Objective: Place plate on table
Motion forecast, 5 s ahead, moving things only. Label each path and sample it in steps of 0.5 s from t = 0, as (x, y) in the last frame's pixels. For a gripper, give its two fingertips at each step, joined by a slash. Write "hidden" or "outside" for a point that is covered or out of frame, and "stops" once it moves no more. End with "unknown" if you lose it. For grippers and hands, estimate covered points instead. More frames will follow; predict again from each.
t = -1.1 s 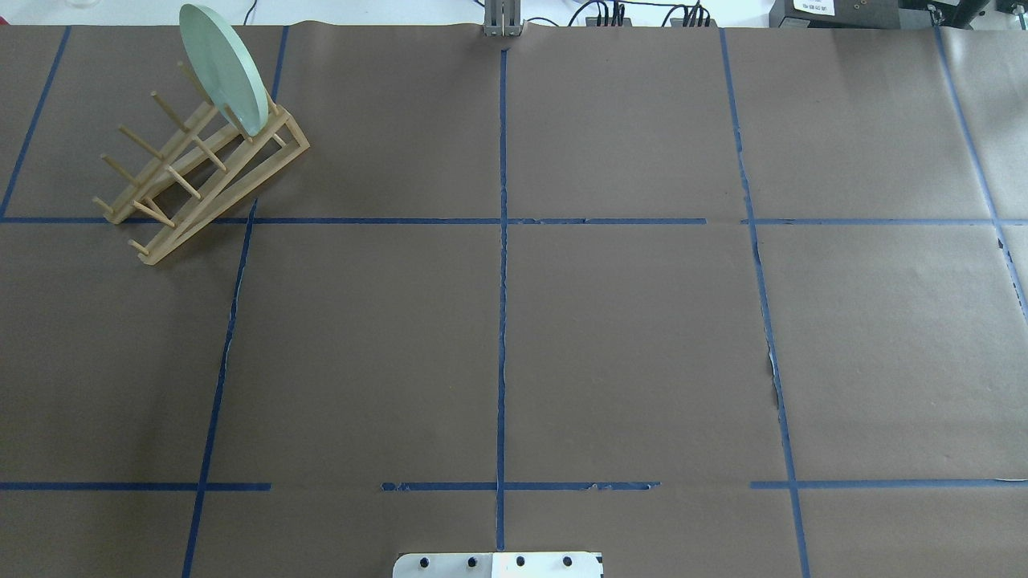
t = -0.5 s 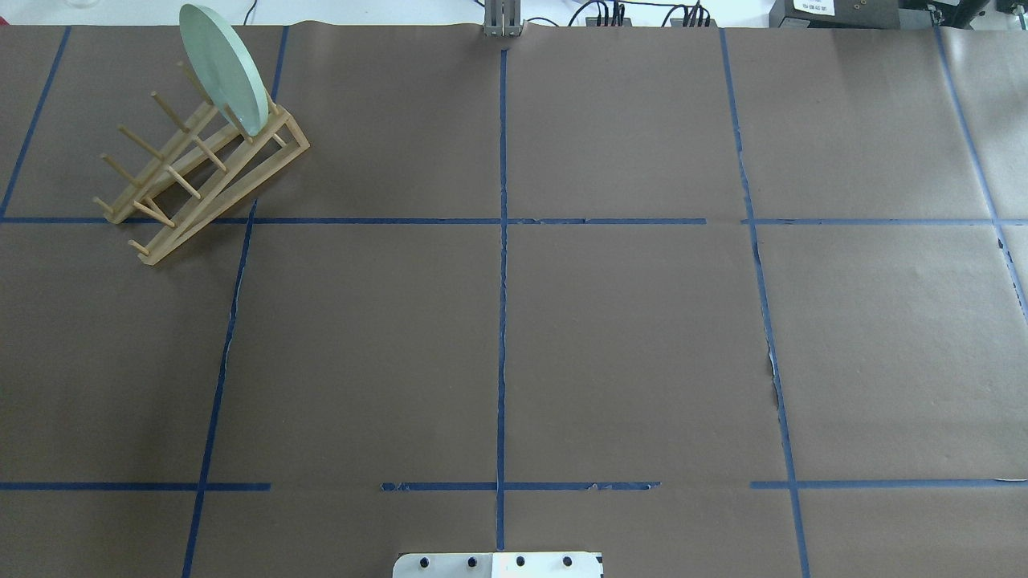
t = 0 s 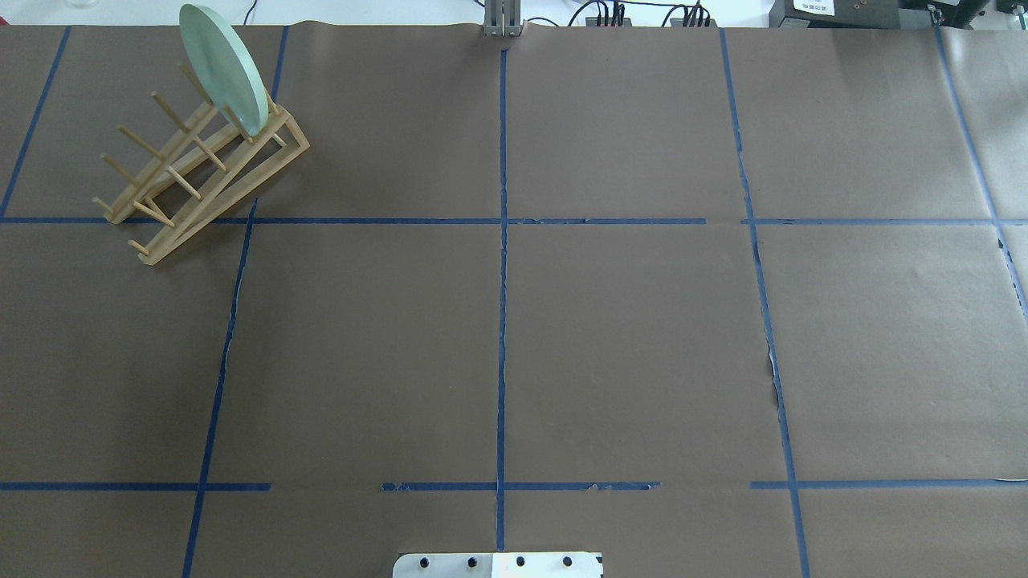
pale green plate: (223, 69) (223, 69) (223, 69) (223, 69) (223, 69) (223, 69) (221, 67) (214, 63) (206, 29) (256, 10) (316, 42)
wooden dish rack: (202, 167) (202, 167) (202, 167) (202, 167) (202, 167) (202, 167) (199, 164) (188, 156) stops
robot's left gripper: outside outside outside outside outside (176, 19)/outside (198, 26)/outside (211, 2)/outside outside outside (364, 1)/outside

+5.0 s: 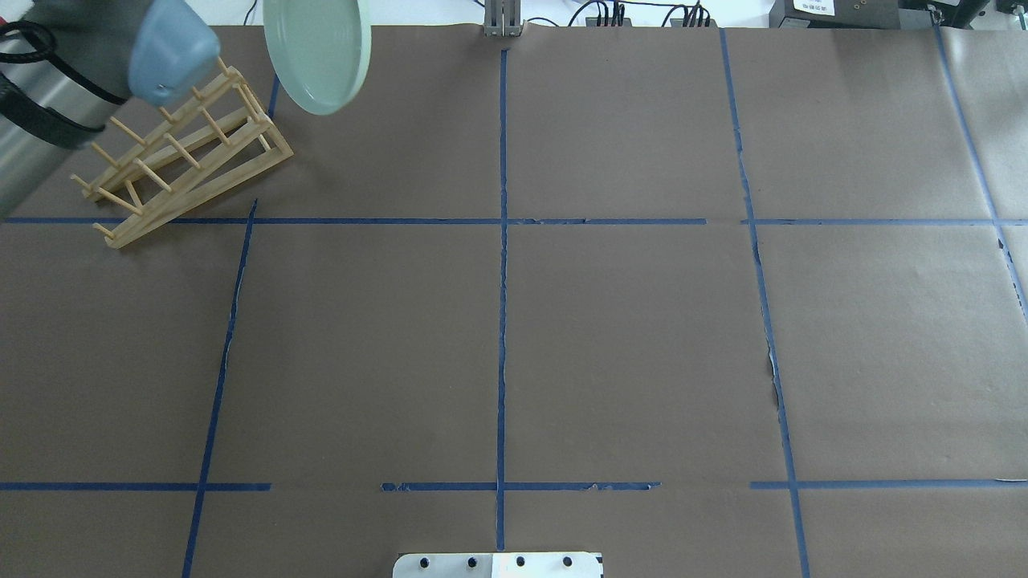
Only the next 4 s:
pale green plate: (316, 42) (371, 191) (353, 343) (353, 356) stops
robot's left gripper: (364, 1)/outside (404, 215)/(405, 214) (397, 304)/(398, 303) (389, 313)/(417, 297) (290, 189)/(359, 164) outside/(63, 14) outside outside outside

